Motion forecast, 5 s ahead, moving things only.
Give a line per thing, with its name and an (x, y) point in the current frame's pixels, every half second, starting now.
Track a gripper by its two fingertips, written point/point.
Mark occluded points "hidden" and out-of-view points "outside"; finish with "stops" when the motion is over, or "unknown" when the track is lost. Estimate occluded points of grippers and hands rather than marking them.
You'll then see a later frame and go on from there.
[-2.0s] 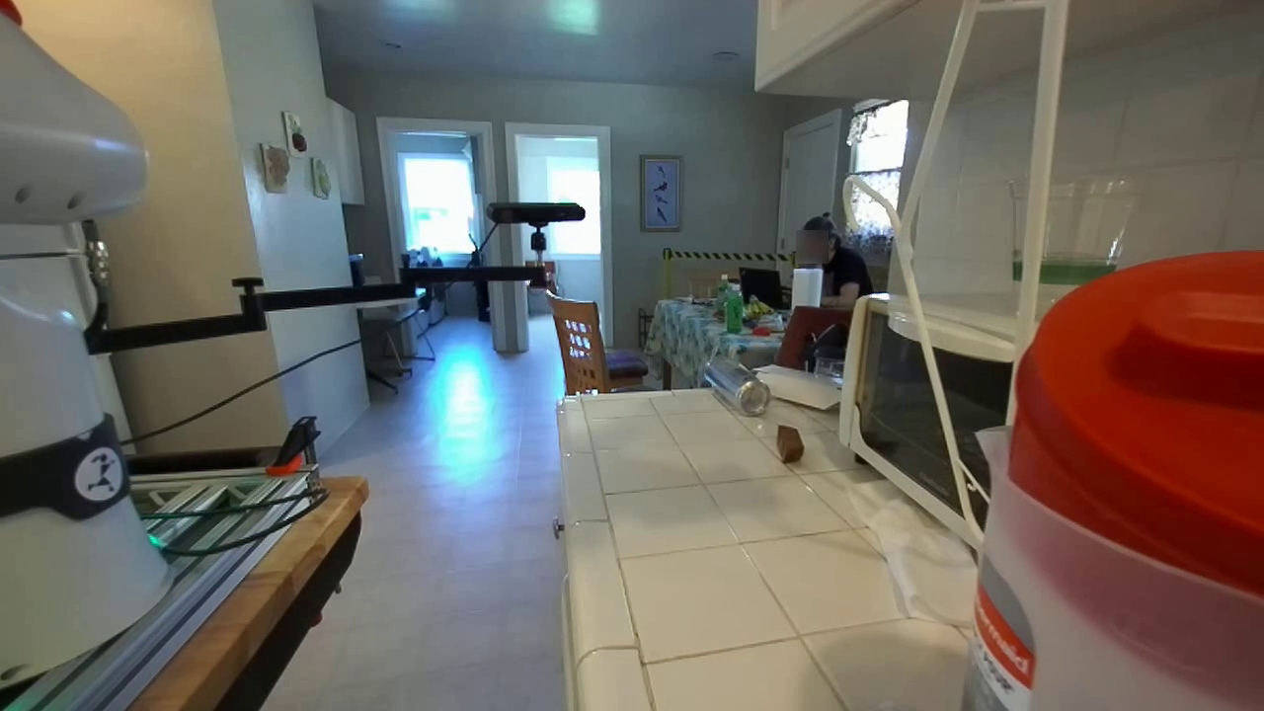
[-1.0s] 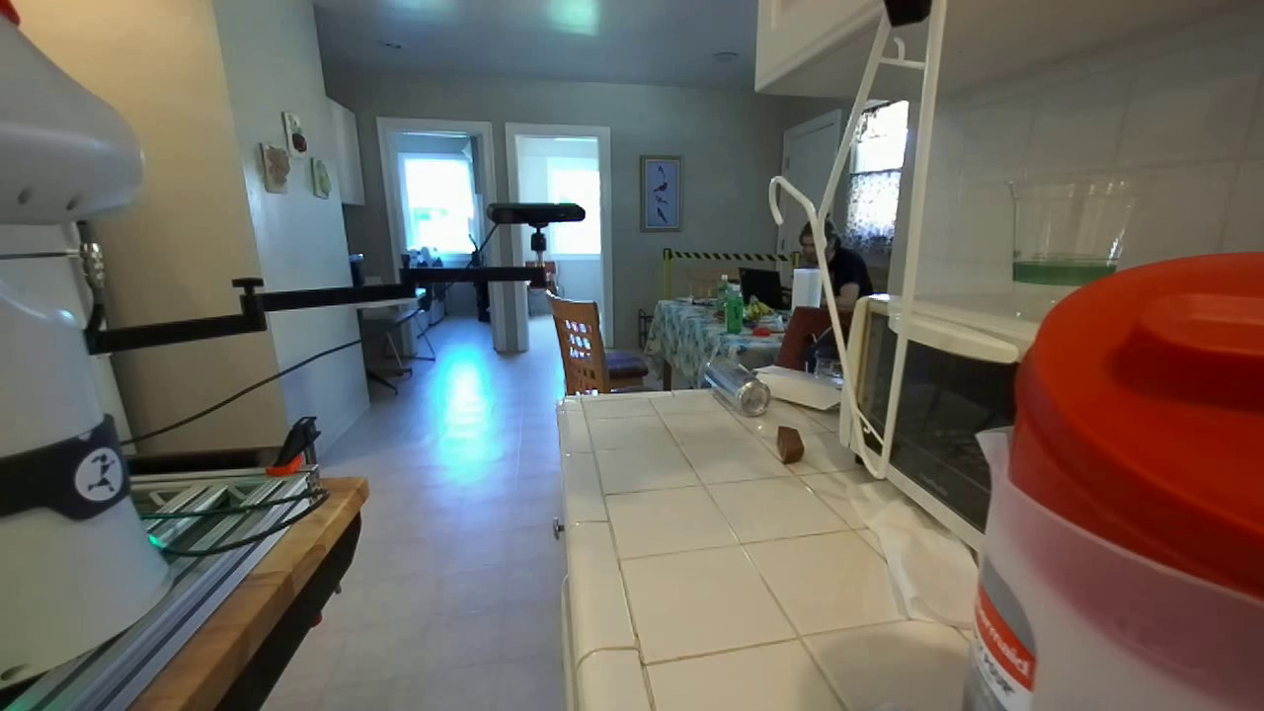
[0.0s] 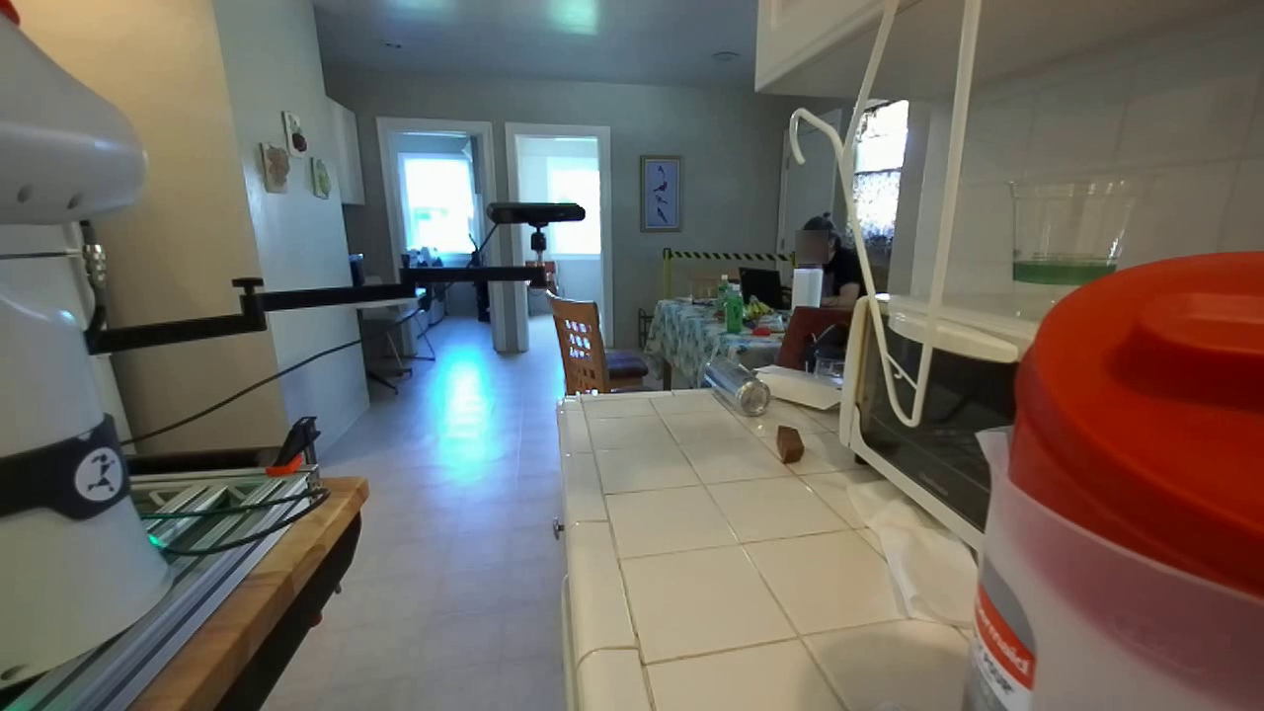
white plastic clothes hanger: (901, 160) (917, 115) (929, 85) (936, 56) (958, 35) (981, 15) (996, 3) (1000, 0) (1006, 2) (1014, 9) (1015, 13)

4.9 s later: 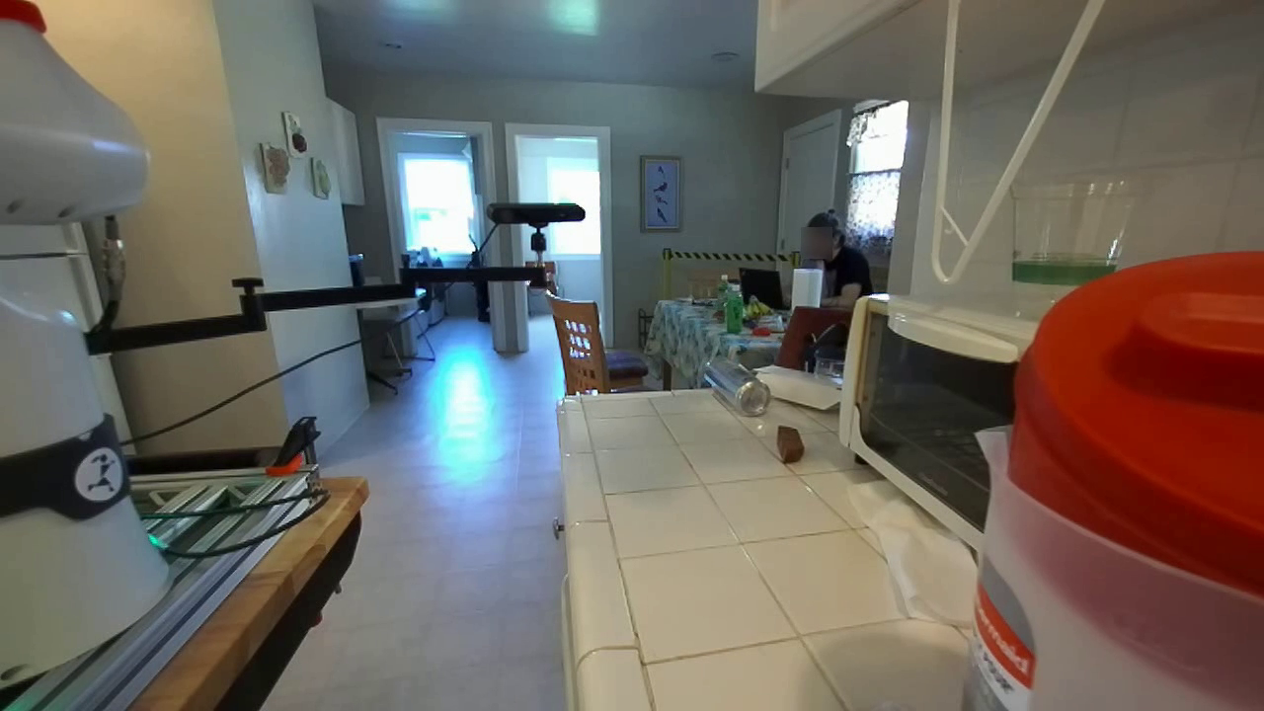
white plastic clothes hanger: (1015, 12) (1010, 17) (1001, 22) (997, 29) (994, 37) (991, 46) (989, 60) (990, 71) (875, 152) (937, 120) (915, 132)

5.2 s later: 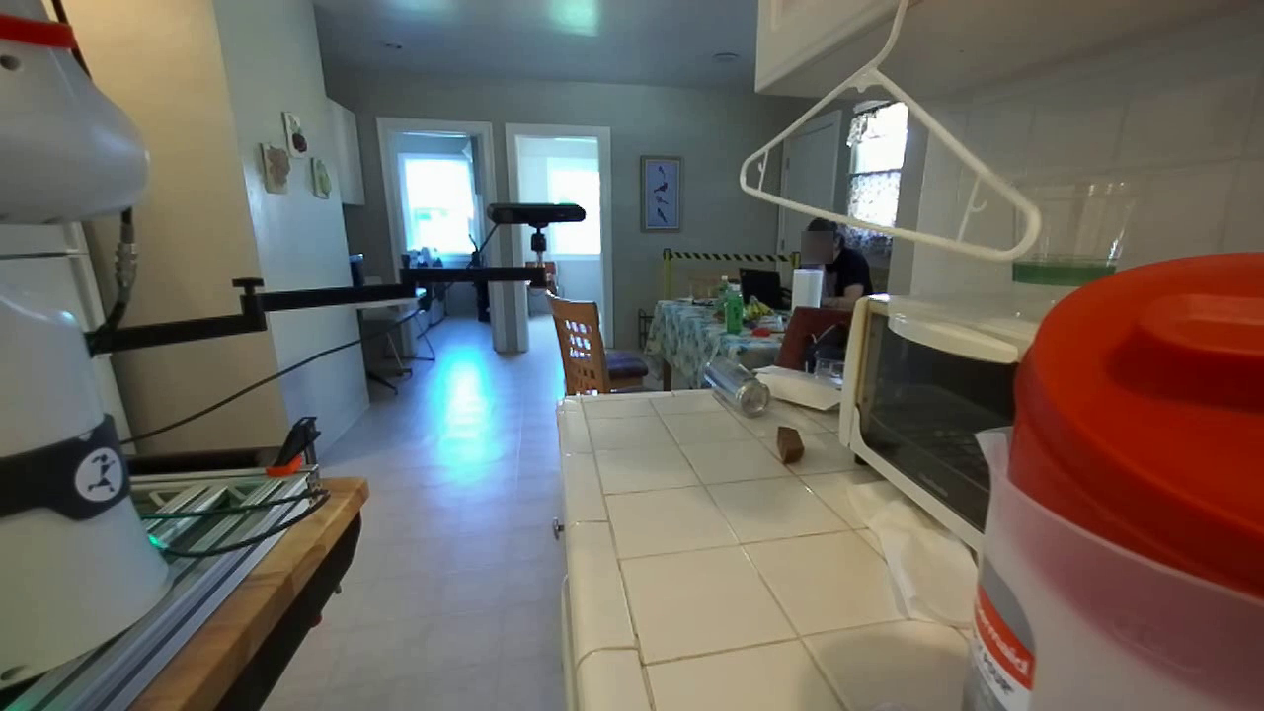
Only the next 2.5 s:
white plastic clothes hanger: (883, 150) (981, 109) (977, 110) (920, 133) stops
gripper: outside (857, 33)/(971, 22) outside (717, 65)/(757, 63) (755, 88)/(748, 87) (757, 89)/(749, 88)

